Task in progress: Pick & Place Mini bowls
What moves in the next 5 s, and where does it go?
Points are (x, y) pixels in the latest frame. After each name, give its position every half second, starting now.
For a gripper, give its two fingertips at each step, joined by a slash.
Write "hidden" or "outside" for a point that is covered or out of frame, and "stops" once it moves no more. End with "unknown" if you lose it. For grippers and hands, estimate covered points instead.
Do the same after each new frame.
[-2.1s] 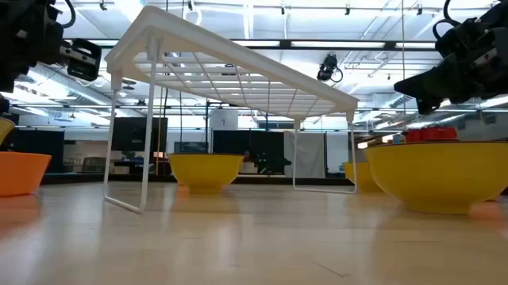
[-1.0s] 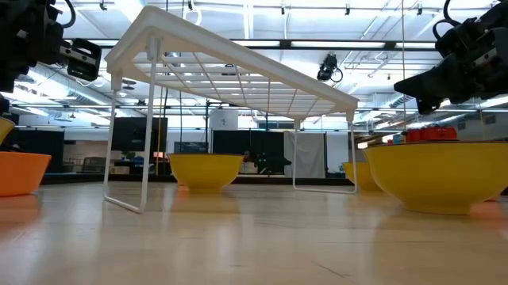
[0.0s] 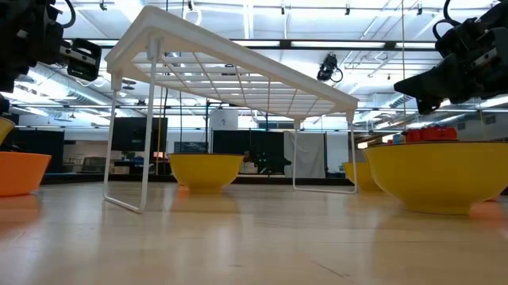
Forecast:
robot's right gripper: (396, 86)/(395, 86) (396, 86)/(395, 86) (396, 85)/(395, 86) (397, 30)/(396, 31) (397, 3)/(396, 4) (386, 4)/(386, 5) (371, 24)/(371, 24) (372, 66)/(372, 66) (376, 96)/(377, 96) (381, 105)/(380, 105) (393, 119)/(391, 119)

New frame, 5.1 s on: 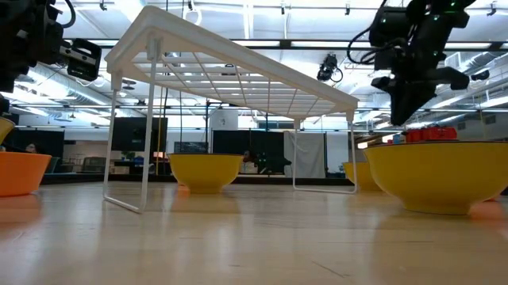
yellow bowl: (372, 177) (372, 177) (372, 177) (370, 176) (367, 173) (364, 148) (358, 114) (338, 84) (321, 58) (311, 56) (304, 69)
robot's right gripper: (396, 125)/(392, 125) (397, 148)/(384, 147) (385, 163)/(376, 161) (382, 169)/(377, 169) (381, 165)/(381, 165) (389, 149)/(389, 149) (375, 103)/(375, 103) (359, 75)/(359, 75) (347, 47)/(347, 47) (343, 52)/(343, 52) (335, 67)/(335, 67)

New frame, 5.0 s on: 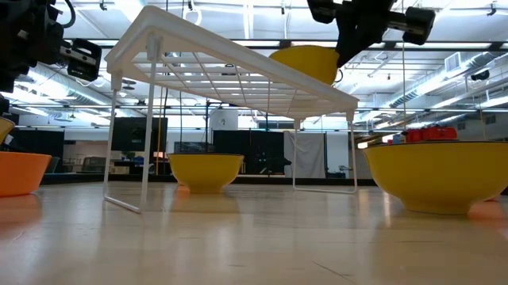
orange bowl: (464, 176) (464, 176) (464, 176) (464, 176) (464, 176) (464, 176) (464, 176) (464, 176) hidden (440, 124) (412, 67)
robot's right gripper: (335, 67)/(335, 67) (336, 68)/(331, 67) (339, 62)/(329, 60) (371, 58)/(359, 57) (423, 54)/(406, 58) (487, 103)/(462, 107) (496, 148)/(473, 149) outside/(486, 178) (489, 178)/(488, 178) (475, 123)/(474, 123) (461, 41)/(461, 41)

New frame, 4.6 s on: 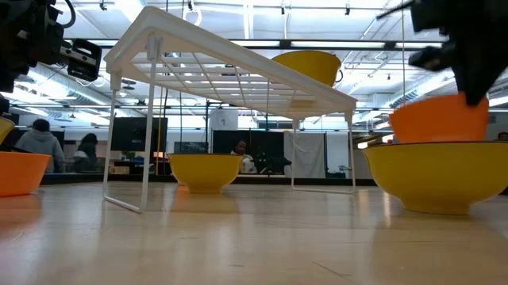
orange bowl: (440, 124) (405, 53) (344, 2) (273, 1) (225, 11) (213, 32) (209, 42) stops
robot's right gripper: (472, 106)/(472, 106) (452, 31)/(452, 31) outside outside outside (246, 36)/(246, 36) (246, 37)/(240, 36) outside outside (442, 22)/(408, 31) outside/(503, 58)

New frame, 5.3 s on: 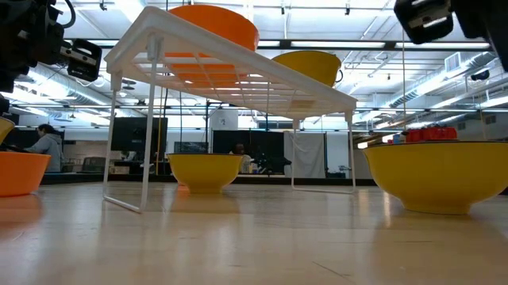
yellow bowl: (441, 175) (441, 175) (441, 175) (438, 175) (441, 175) (433, 170) (417, 121) (379, 32) (325, 16) (305, 40) (301, 49)
robot's right gripper: outside outside/(489, 132) outside/(492, 157) outside/(489, 174) outside/(496, 169) outside/(505, 167) (481, 100)/(480, 100) (436, 6)/(436, 6) (357, 9)/(357, 9) (334, 35)/(334, 35) (331, 43)/(331, 43)

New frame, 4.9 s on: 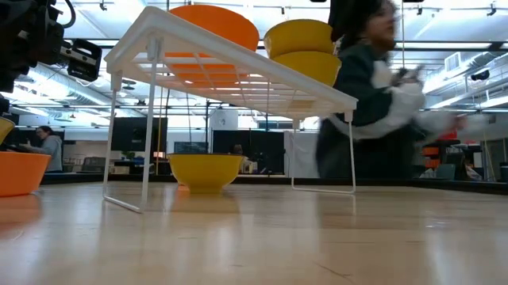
yellow bowl: (301, 46) (302, 60) (302, 63) (304, 63) stops
robot's right gripper: (330, 42)/(330, 42) (332, 56)/(332, 56) (332, 59)/(326, 58) (336, 53)/(322, 52) (343, 35)/(328, 34) (382, 12)/(362, 15) (487, 30)/(449, 42) outside outside outside outside

